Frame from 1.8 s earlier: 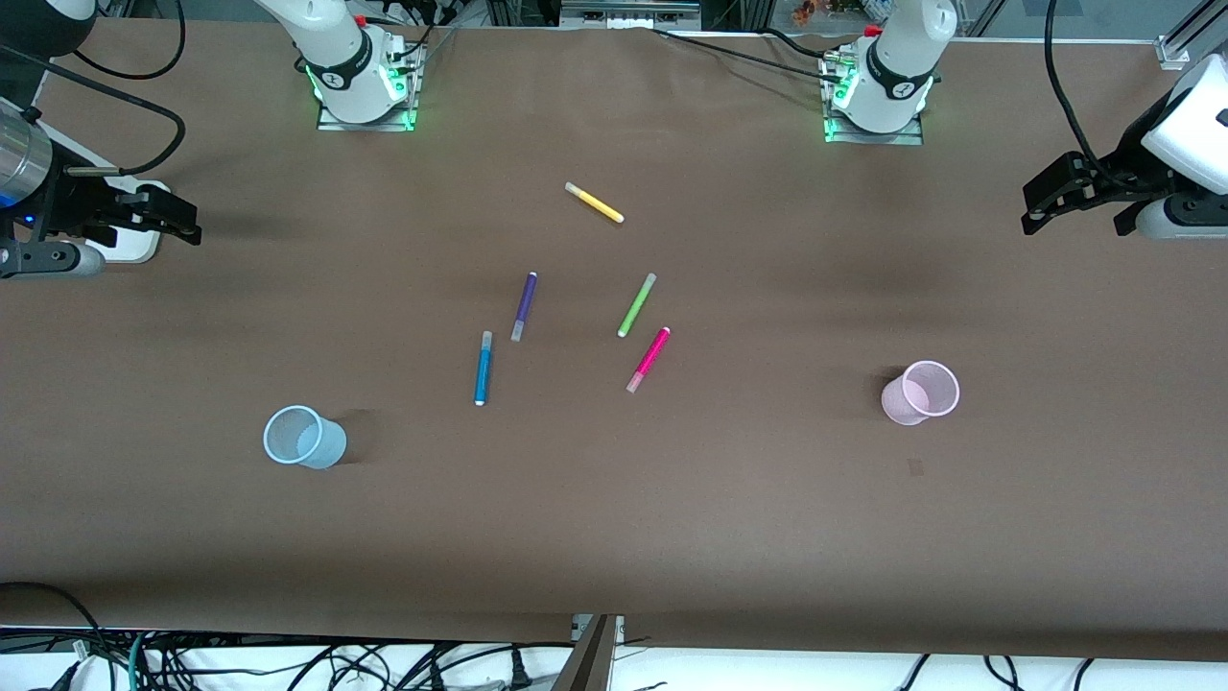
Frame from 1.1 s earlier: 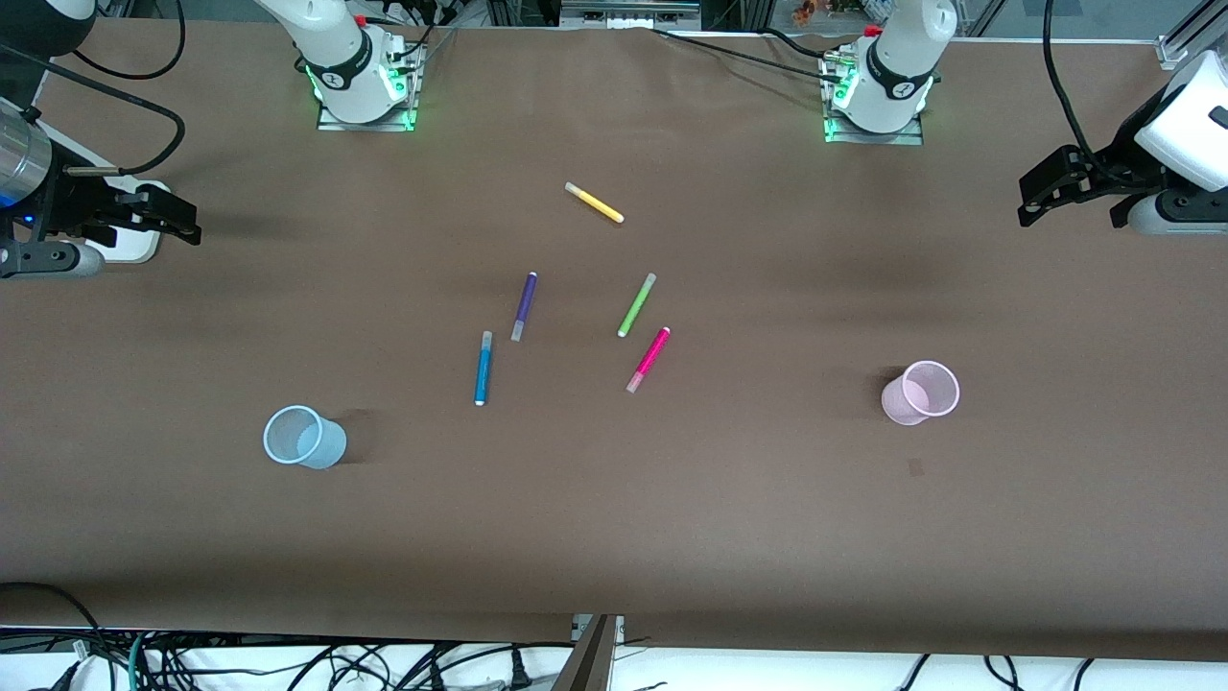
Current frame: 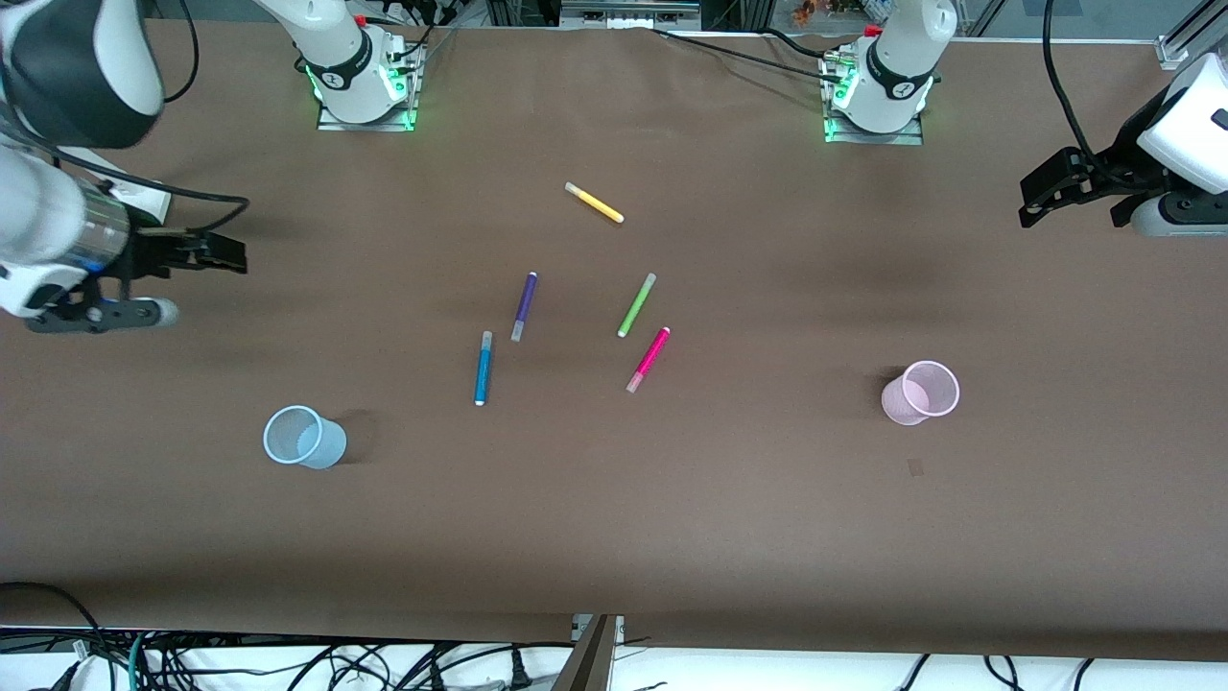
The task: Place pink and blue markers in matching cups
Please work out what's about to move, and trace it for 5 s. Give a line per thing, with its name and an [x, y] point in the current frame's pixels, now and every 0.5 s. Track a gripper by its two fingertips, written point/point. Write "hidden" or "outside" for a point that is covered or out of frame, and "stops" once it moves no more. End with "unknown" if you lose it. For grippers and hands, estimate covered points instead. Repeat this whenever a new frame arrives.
blue marker: [483, 369] [483, 369] [483, 369] [483, 369] [483, 369] [483, 369] [483, 369] [477, 371] [462, 381] [371, 387] [290, 393]
pink marker: [649, 359] [649, 359] [649, 359] [649, 359] [649, 359] hidden hidden [649, 359] [649, 359] hidden [779, 386]
robot's left gripper: [1024, 219]/[1109, 218] [1009, 233]/[1091, 232] [986, 249]/[1064, 249] [843, 304]/[911, 307] [704, 334]/[762, 338] [657, 350]/[709, 357] [636, 352]/[685, 361] [631, 354]/[678, 365] [641, 362]/[665, 367] [653, 372]/[663, 373] [733, 379]/[743, 382]
robot's right gripper: [169, 270]/[240, 266] [283, 318]/[347, 306] [386, 335]/[443, 335] [434, 324]/[486, 330] [451, 320]/[499, 327] [455, 327]/[502, 333] [469, 333]/[495, 336] [479, 335]/[487, 336] [462, 343]/[471, 343] [347, 344]/[357, 340] [221, 361]/[230, 354]

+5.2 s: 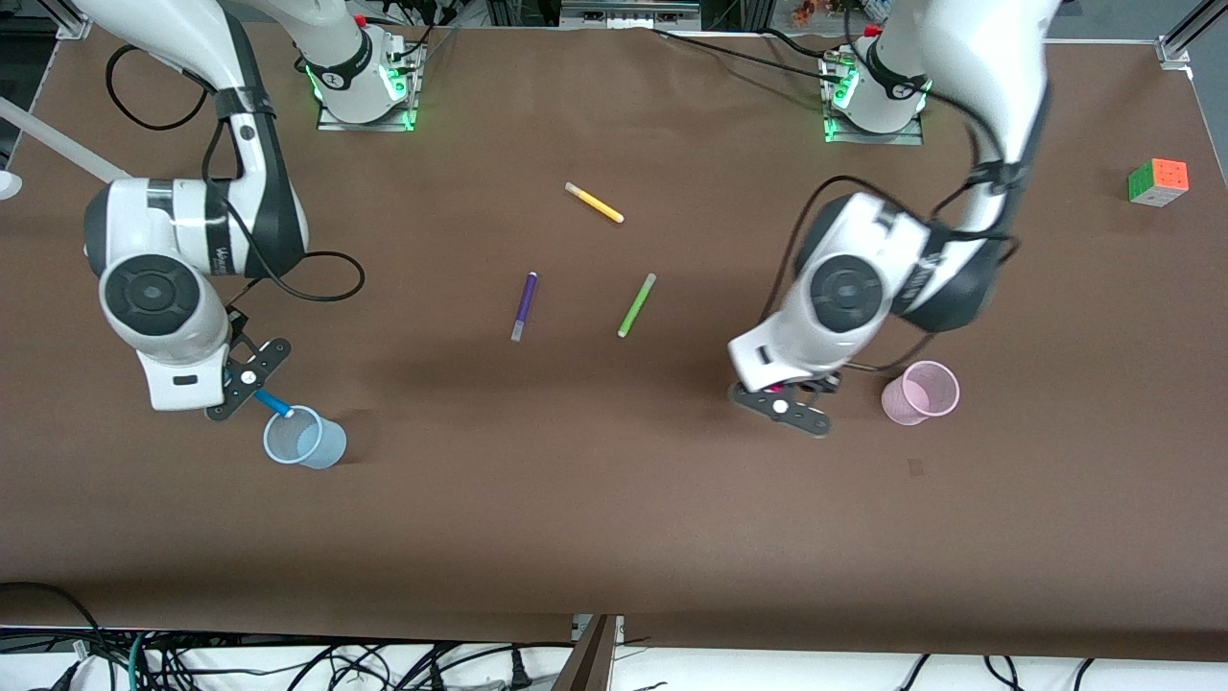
blue marker: [261, 395] [262, 401] [267, 399] hidden hidden hidden hidden [290, 434] stops
pink marker: [779, 386] [883, 406] [909, 402] [925, 388] [925, 378] [916, 395] stops
robot's left gripper: [772, 376]/[782, 381] [901, 401]/[910, 411] [901, 400]/[905, 411] [909, 384]/[911, 395] [910, 376]/[912, 386] [912, 366]/[917, 399] [960, 343]/[972, 403] [1032, 287]/[1070, 346] [1079, 266]/[1140, 296] [1017, 234]/[1089, 250] [1014, 223]/[1086, 237]
robot's right gripper: [205, 365]/[213, 357] [188, 376]/[195, 367] [183, 388]/[188, 378] [181, 405]/[185, 396] [189, 414]/[192, 404] [209, 426]/[213, 410] [204, 459]/[224, 403] [214, 439]/[269, 396] [192, 378]/[263, 364] [155, 327]/[227, 324] [160, 299]/[231, 292]

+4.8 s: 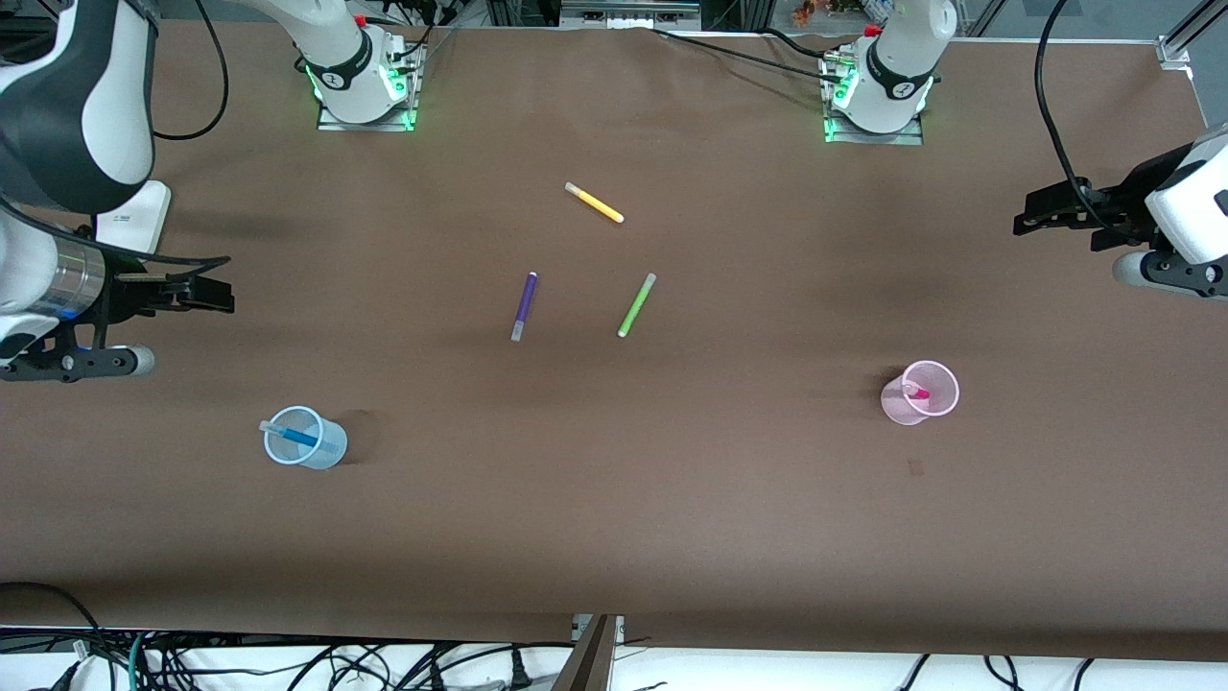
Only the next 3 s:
robot's left gripper: [1018, 226]/[1089, 241] [996, 216]/[1070, 231] [978, 199]/[1052, 212] [980, 205]/[1053, 218] stops
robot's right gripper: [157, 308]/[229, 305] [95, 272]/[170, 265] [50, 238]/[132, 234] [90, 223]/[169, 224] stops

